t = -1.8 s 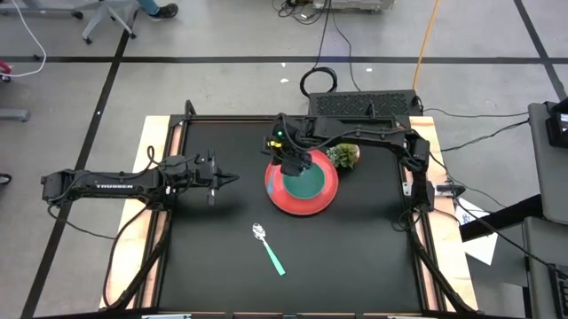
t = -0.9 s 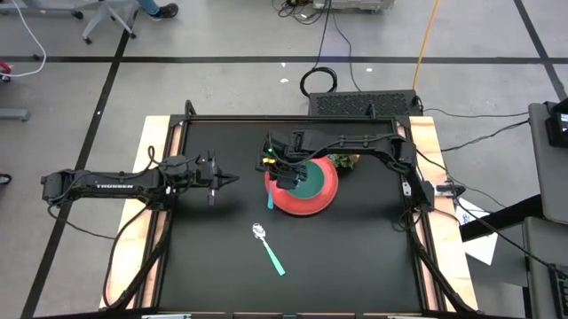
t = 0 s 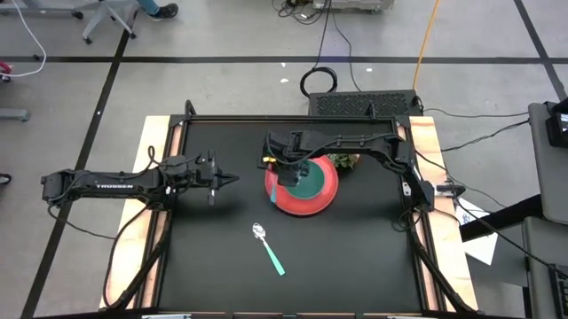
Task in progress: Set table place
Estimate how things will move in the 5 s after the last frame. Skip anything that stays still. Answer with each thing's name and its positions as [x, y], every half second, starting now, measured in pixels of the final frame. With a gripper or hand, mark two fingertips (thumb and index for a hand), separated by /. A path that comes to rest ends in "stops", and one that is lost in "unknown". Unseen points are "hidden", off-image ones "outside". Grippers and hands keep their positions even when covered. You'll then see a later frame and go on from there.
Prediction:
fork with blue handle: [275, 175] [275, 175] [278, 188] [281, 200] [292, 222] [302, 237] [305, 249] [309, 251] stops
right gripper: [273, 172]/[277, 173] [273, 172]/[277, 173] [276, 184]/[280, 185] [279, 196]/[283, 196] [290, 217]/[294, 218] [300, 233]/[304, 233] [304, 245]/[307, 246] [307, 247]/[311, 248] [309, 248]/[313, 249] [310, 249]/[314, 250] [307, 248]/[317, 251]

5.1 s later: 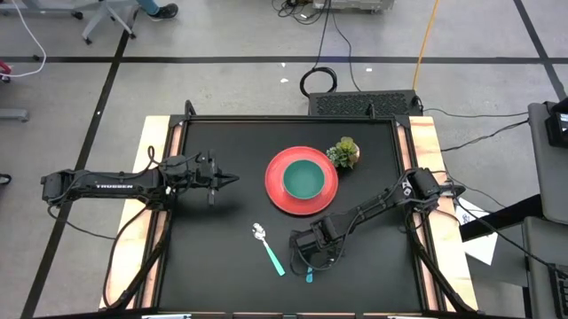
left gripper: [240, 177]/[240, 179] [240, 177]/[240, 179] [240, 177]/[240, 179] [240, 177]/[240, 179] [239, 178]/[239, 179] [239, 178]/[239, 180] [241, 182]/[241, 184] [243, 187]/[243, 189] [255, 194]/[254, 196] [272, 203]/[272, 206] [288, 211]/[285, 215]
right gripper: [306, 247]/[318, 252] [304, 243]/[315, 249] [309, 234]/[317, 244] [326, 213]/[329, 217] [335, 203]/[337, 206] [343, 193]/[344, 195] [348, 188]/[348, 190] [350, 184]/[350, 186] stops

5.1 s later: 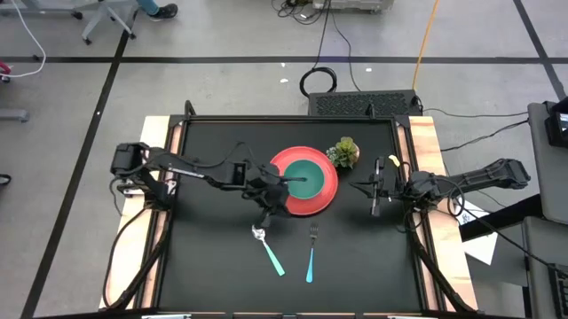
left gripper: [291, 213]/[288, 217] [295, 222]/[288, 235] [313, 228]/[299, 245] [311, 234]/[296, 250] [309, 235]/[294, 252] [308, 236]/[294, 253] [311, 237]/[296, 253] [326, 240]/[308, 254] [346, 241]/[328, 256] [330, 240]/[310, 252] [323, 239]/[302, 249]

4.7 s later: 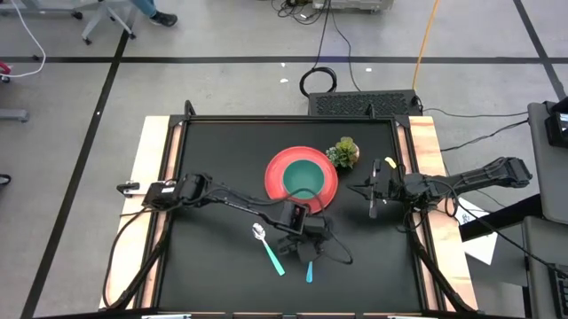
fork with blue handle: [311, 253] [311, 253] [311, 253] [311, 253] [311, 253] [311, 253] [312, 254] [313, 255] [314, 255] [309, 250] [295, 240]
left gripper: [323, 240]/[303, 251] [323, 239]/[302, 248] [322, 239]/[301, 246] [322, 240]/[301, 246] [323, 240]/[301, 245] [322, 238]/[303, 243] [318, 239]/[307, 242] [314, 240]/[311, 241] [314, 241]/[311, 242] [309, 236]/[305, 237] [294, 226]/[291, 227]

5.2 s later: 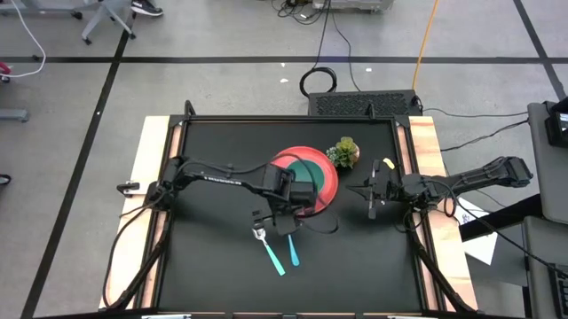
fork with blue handle: [289, 236] [289, 231] [292, 219] [285, 203] [277, 197] [277, 195] [279, 194] [280, 192] [279, 186] stops
left gripper: [288, 222]/[285, 222] [288, 217]/[284, 217] [290, 205]/[287, 206] [284, 189]/[280, 190] [275, 183]/[271, 184] [275, 181]/[272, 182] [278, 181]/[275, 182] [280, 180]/[277, 180] [278, 173]/[275, 174] stops

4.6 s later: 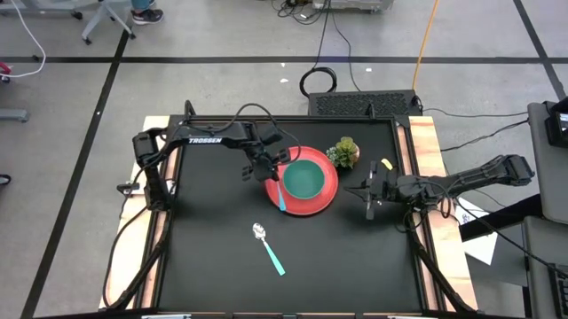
human hand: outside outside outside [253, 317]/[262, 314] [249, 317]/[261, 314] [244, 317]/[260, 313] [240, 317]/[258, 312] [236, 317]/[257, 312] stops

